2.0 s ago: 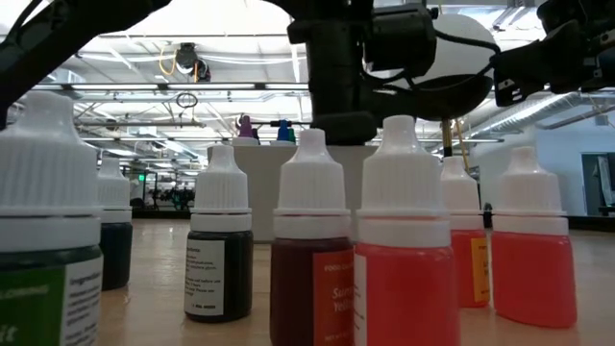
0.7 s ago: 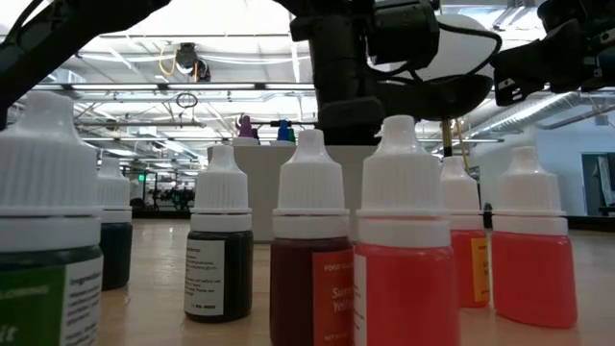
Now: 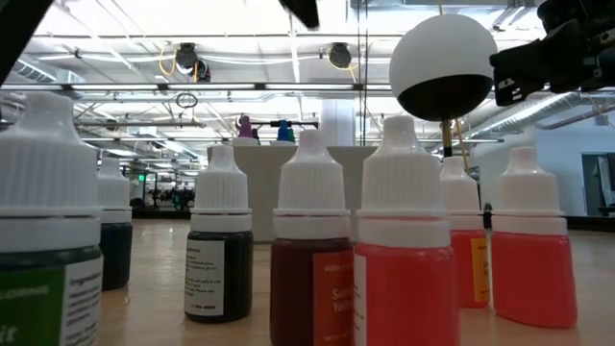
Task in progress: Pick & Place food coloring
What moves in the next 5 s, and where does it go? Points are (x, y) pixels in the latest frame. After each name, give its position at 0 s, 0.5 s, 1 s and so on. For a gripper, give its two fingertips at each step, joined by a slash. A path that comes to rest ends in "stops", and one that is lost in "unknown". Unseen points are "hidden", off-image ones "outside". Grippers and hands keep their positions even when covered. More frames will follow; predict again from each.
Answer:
robot's left gripper: (317, 18)/(313, 4) outside outside (148, 10)/(148, 9) (155, 50)/(155, 50) (158, 80)/(156, 80) (165, 91)/(162, 89) (166, 87)/(162, 85) stops
robot's right gripper: (491, 61)/(491, 61) (492, 67)/(492, 67) (491, 59)/(491, 59) (491, 63)/(491, 63) (484, 72)/(484, 72) (470, 92)/(470, 92) (448, 54)/(448, 54) outside (408, 19)/(408, 19) outside outside/(473, 50)

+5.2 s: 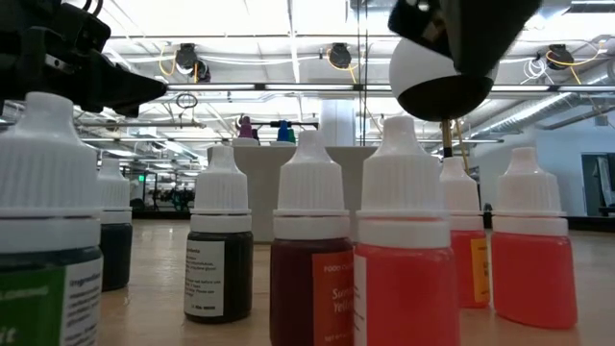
red food coloring bottle: (531, 240) (531, 240) (531, 240) (530, 240) (528, 238) (538, 235) (553, 209) (495, 80) (460, 10) (439, 18) (412, 47)
robot's left gripper: (166, 85)/(163, 83) (166, 85)/(163, 83) (166, 86)/(163, 84) (167, 87)/(163, 86) (168, 89)/(165, 87) (168, 89)/(165, 87) (168, 89)/(165, 87) (168, 89)/(165, 87) (168, 91)/(165, 89) (168, 94)/(165, 92) (170, 96)/(168, 95)
robot's right gripper: (541, 18)/(472, 82) (547, 81)/(496, 131) (528, 118)/(488, 162) (541, 184)/(498, 214) (510, 205)/(477, 225) (513, 208)/(493, 218) (535, 213)/(517, 219) (468, 42)/(459, 55) outside (469, 1)/(464, 4) (394, 39)/(391, 42)

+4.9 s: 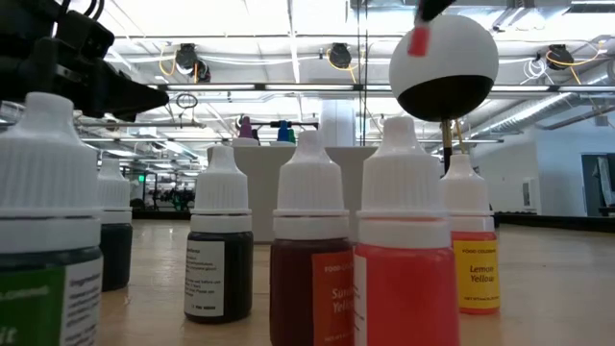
red food coloring bottle: (420, 33) (379, 102) (355, 132) (342, 129) hidden hidden hidden hidden hidden hidden hidden
robot's left gripper: (170, 95)/(167, 94) (172, 98)/(169, 97) (171, 103)/(169, 102) (171, 102)/(169, 102) (171, 102)/(169, 102) (172, 100)/(170, 100) (172, 97)/(170, 96) (172, 97)/(170, 96) (172, 100)/(169, 98) (165, 109)/(163, 106) (166, 108)/(163, 106)
robot's right gripper: (412, 29)/(409, 32) (366, 116)/(363, 117) (355, 126)/(352, 126) (343, 163)/(340, 162) (332, 175)/(329, 174) (333, 195)/(331, 194) (322, 196)/(320, 194) (324, 187)/(321, 186) (347, 12)/(343, 21) outside (454, 57)/(453, 57)

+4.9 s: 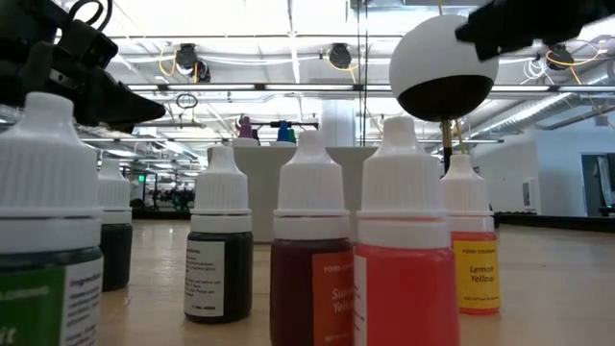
robot's left gripper: (166, 108)/(163, 106) (169, 93)/(166, 91) (171, 96)/(168, 93) (192, 52)/(192, 52) outside (142, 32)/(116, 15) (193, 110)/(72, 68) (179, 166)/(61, 156) (168, 203)/(58, 209) (156, 205)/(34, 207) (146, 230)/(2, 237)
robot's right gripper: (456, 42)/(456, 42) (486, 55)/(486, 55) (517, 49)/(517, 49) stops

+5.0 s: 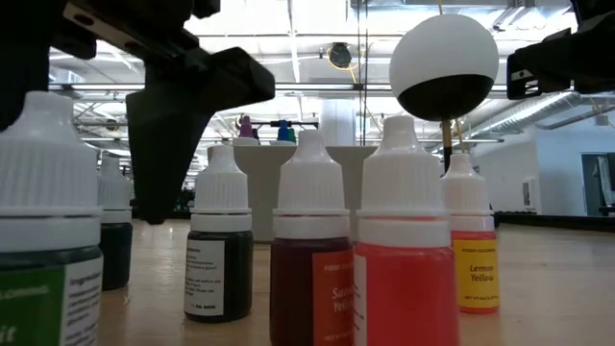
dark food coloring bottle: (110, 227) (110, 227) (115, 197) (128, 123) (166, 30) hidden (299, 66) (339, 138) (342, 139) (354, 133) hidden
robot's left gripper: (146, 230)/(2, 237) (150, 243)/(7, 256) (138, 243)/(97, 247) (145, 162)/(113, 160) outside (267, 13)/(262, 10) (332, 64)/(330, 63) (353, 145)/(350, 147) (358, 146)/(352, 149) (379, 123)/(370, 129) (365, 131)/(359, 132)
robot's right gripper: (517, 54)/(517, 54) (517, 54)/(517, 54) (517, 54)/(517, 54) (517, 54)/(517, 54) (517, 54)/(517, 54) (504, 60)/(504, 60) (487, 78)/(487, 78) (486, 73)/(486, 73) stops

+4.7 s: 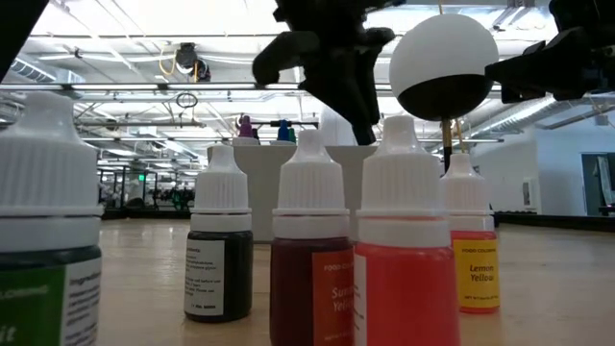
robot's left gripper: (378, 124)/(371, 128) (361, 143)/(355, 143) (358, 164)/(352, 165) (353, 184)/(348, 186) (351, 197)/(345, 199) (353, 200)/(348, 203) (353, 200)/(348, 202) (353, 200)/(348, 202) (355, 200)/(346, 203) (360, 163)/(351, 166) (301, 47)/(293, 44)

